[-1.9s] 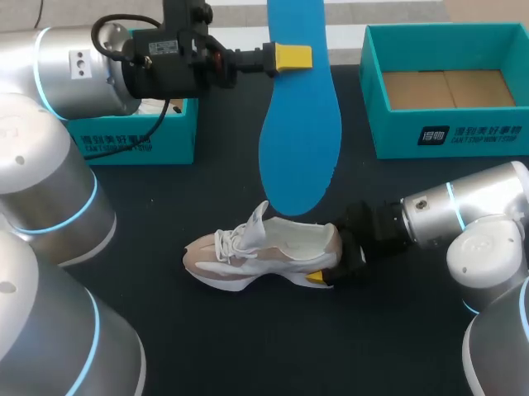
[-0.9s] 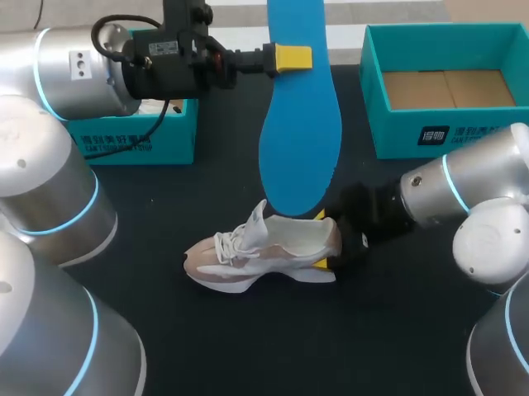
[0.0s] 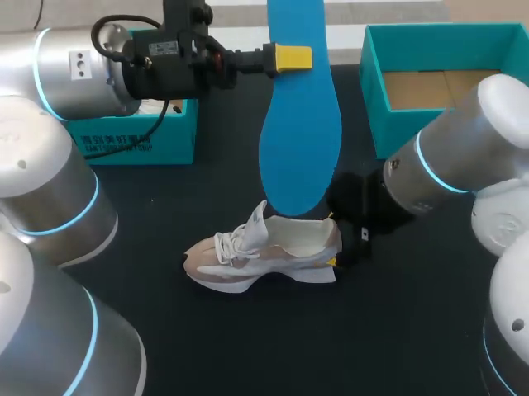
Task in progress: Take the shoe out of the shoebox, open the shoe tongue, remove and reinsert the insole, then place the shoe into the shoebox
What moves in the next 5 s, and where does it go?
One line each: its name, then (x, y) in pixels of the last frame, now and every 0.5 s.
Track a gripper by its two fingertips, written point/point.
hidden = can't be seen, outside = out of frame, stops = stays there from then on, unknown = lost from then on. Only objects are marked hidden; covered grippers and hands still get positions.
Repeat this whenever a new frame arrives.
white and beige sneaker: (264, 253) (264, 253) (264, 253) (264, 253) (264, 253) (264, 253) (264, 253) (264, 253) (265, 255) (271, 244) (279, 230)
robot's right gripper: (332, 265)/(333, 225) (336, 256)/(338, 217) (335, 257)/(335, 217) (333, 258)/(332, 219) (327, 254)/(325, 215) (312, 245)/(309, 206) (290, 247)/(287, 210) (289, 250)/(288, 222) (293, 243)/(293, 239) (302, 237)/(303, 236) (311, 231)/(312, 230)

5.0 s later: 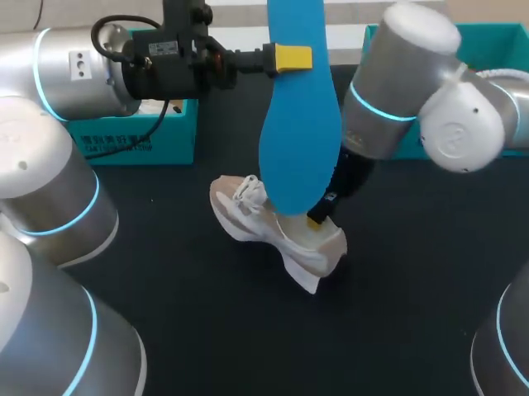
black and blue insole: (299, 106) (299, 106) (299, 106) (299, 106) (299, 106) (299, 106) (299, 106) (299, 106) (299, 106) (299, 106) (291, 97)
robot's right gripper: (312, 230)/(313, 230) (320, 230)/(322, 229) (317, 237)/(318, 237) (309, 249)/(311, 248) (305, 252)/(308, 252) (292, 243)/(322, 247) (301, 220)/(330, 230) (304, 210)/(327, 229) (318, 170)/(327, 203) (327, 149)/(332, 183) (327, 145)/(332, 180)

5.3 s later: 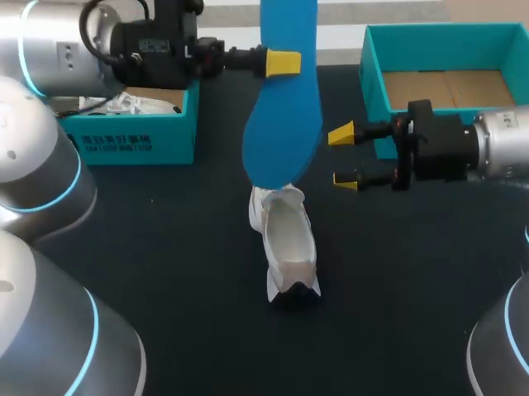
black and blue insole: (285, 92) (282, 84) (283, 84) (282, 84) (278, 84) (267, 85) (249, 113) (232, 144) (233, 140) (236, 149) (239, 161)
robot's left gripper: (299, 65)/(299, 66) (299, 59)/(299, 61) (299, 59)/(300, 60) (299, 59)/(300, 60) (287, 90)/(286, 93) (263, 94)/(263, 98) (254, 111)/(253, 115) (239, 158)/(238, 160) (237, 154)/(237, 157) (236, 166)/(236, 168) (243, 183)/(243, 185)

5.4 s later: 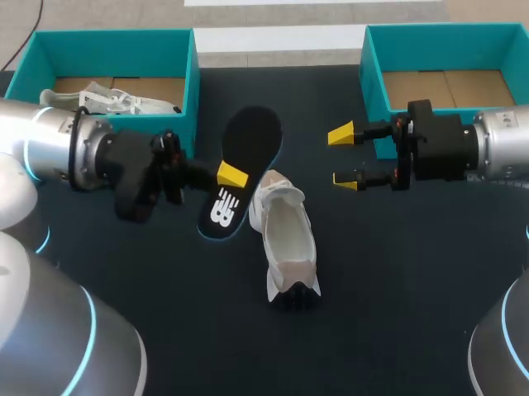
black and blue insole: (241, 171) (249, 176) (272, 179) (273, 177) (277, 175) (280, 169) (282, 164) (285, 168) (288, 172) (290, 176) (290, 178)
robot's left gripper: (245, 187)/(245, 189) (252, 192)/(252, 194) (277, 195)/(277, 197) (278, 190)/(277, 192) (285, 194)/(285, 195) (290, 190)/(290, 191) (292, 185)/(292, 192) (273, 172)/(269, 207) (261, 152)/(248, 200) (286, 133)/(259, 182) (295, 124)/(251, 162)
robot's right gripper: (328, 145)/(333, 180) (328, 145)/(333, 180) (319, 146)/(321, 177) (303, 151)/(306, 181) (290, 154)/(291, 168) (284, 157)/(284, 164) (283, 160)/(284, 161) (290, 159)/(290, 161) (291, 168)/(291, 170) (290, 172)/(290, 173) (291, 173)/(291, 175)

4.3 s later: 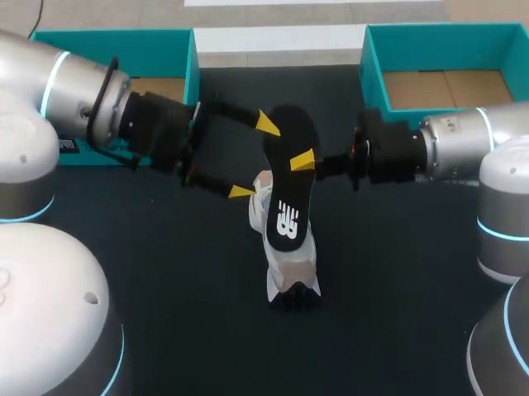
black and blue insole: (290, 175) (290, 177) (291, 180) (291, 181) (292, 182) (293, 182) (296, 180) (299, 177) (306, 173) (312, 168) (312, 166)
robot's left gripper: (277, 139)/(256, 191) (296, 128)/(258, 172) (307, 133)/(256, 159) (315, 134)/(257, 139) (318, 121)/(259, 115) (320, 112)/(260, 107) (322, 110)/(261, 107) (327, 107)/(266, 107) (299, 108)/(241, 115) (269, 106)/(218, 121) (246, 108)/(206, 134)
robot's right gripper: (290, 171)/(291, 172) (290, 173)/(290, 175) (291, 176)/(291, 177) (293, 177)/(293, 178) (293, 177)/(293, 178) (292, 179)/(292, 180) (294, 178)/(294, 180) (300, 172)/(300, 174) (307, 170)/(308, 171) (313, 167)/(313, 168) (313, 160)/(313, 161)

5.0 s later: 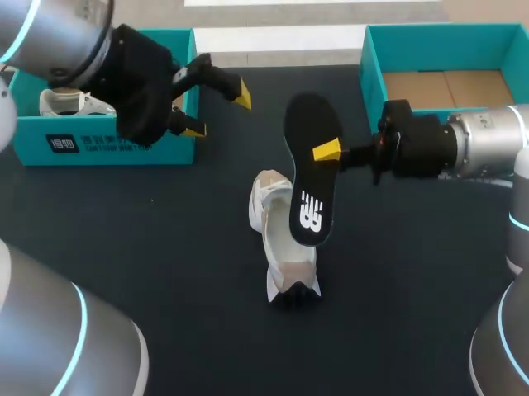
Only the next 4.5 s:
black and blue insole: (312, 166) (313, 165) (312, 166) (303, 174) (295, 177) (288, 173) (284, 165) stops
robot's left gripper: (246, 108)/(206, 134) (236, 108)/(215, 141) (234, 116)/(233, 151) (249, 124)/(255, 158) (269, 121)/(271, 156) (286, 123)/(286, 158) (292, 130)/(292, 157) (289, 138)/(289, 152) (291, 142)/(291, 148) (292, 144)/(292, 146)
robot's right gripper: (313, 160)/(313, 161) (313, 159)/(313, 161) (313, 160)/(313, 162) (298, 172)/(298, 173) (295, 170)/(295, 172) (286, 170)/(286, 172) (286, 156)/(286, 158) (285, 160)/(285, 162) (282, 158)/(283, 160) (287, 153)/(288, 166)

